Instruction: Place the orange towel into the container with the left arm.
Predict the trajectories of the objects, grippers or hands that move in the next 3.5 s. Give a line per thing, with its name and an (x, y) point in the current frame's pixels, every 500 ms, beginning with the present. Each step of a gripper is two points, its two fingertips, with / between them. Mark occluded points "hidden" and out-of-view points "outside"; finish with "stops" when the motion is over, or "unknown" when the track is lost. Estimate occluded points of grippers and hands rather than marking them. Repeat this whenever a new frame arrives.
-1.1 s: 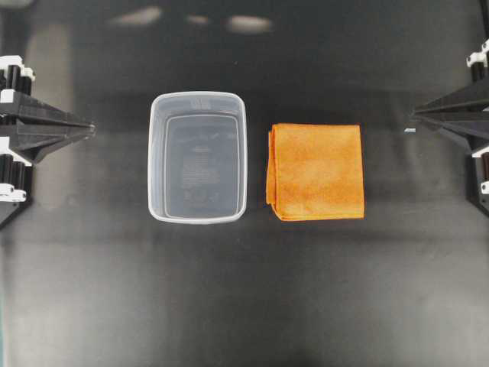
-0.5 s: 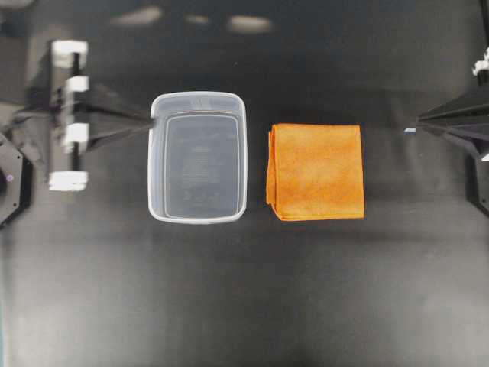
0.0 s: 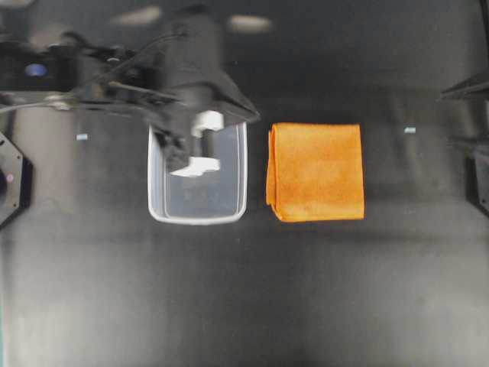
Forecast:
orange towel: (316, 172) (316, 172) (316, 172) (315, 173) (307, 168) (287, 155) (238, 145) (196, 140)
robot's left gripper: (253, 107)/(253, 116) (322, 101)/(320, 159) (323, 138)/(319, 187) (313, 141)/(310, 187) (305, 175)/(304, 182) (311, 150)/(310, 159) (201, 143)/(200, 152) (190, 132)/(190, 141)
robot's right gripper: (454, 147)/(444, 91) (466, 150)/(453, 86) (467, 149)/(454, 86) (465, 150)/(452, 87) (465, 150)/(452, 88) (461, 151)/(449, 90) stops

